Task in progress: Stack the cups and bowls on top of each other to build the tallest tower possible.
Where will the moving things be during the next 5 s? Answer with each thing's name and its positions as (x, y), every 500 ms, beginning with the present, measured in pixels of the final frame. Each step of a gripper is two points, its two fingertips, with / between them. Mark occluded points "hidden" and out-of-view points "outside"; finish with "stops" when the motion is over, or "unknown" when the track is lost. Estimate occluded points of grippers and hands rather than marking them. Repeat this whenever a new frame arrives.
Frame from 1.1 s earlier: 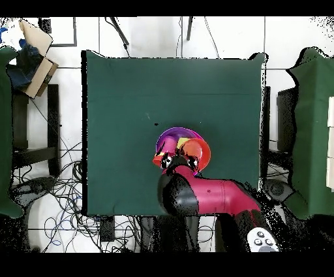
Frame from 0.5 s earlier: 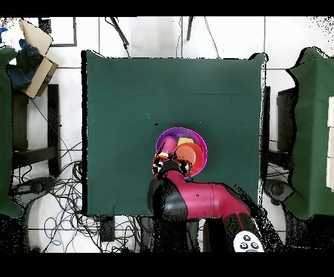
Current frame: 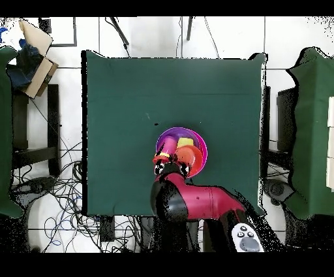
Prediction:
orange bowl: (187, 161) (187, 161) (190, 160) (193, 160) stops
gripper: (174, 155)/(174, 155) (172, 156)/(175, 156) (169, 156)/(180, 157) (172, 153)/(183, 154) (182, 153)/(193, 155) (184, 151)/(196, 155) (202, 147)/(214, 154) (217, 129)/(230, 136) (222, 112)/(236, 118) (230, 112)/(245, 118) (236, 112)/(251, 119)

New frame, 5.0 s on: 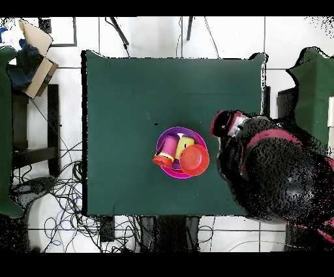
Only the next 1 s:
gripper: (236, 112)/(252, 118) (261, 101)/(277, 107) (272, 91)/(290, 96)

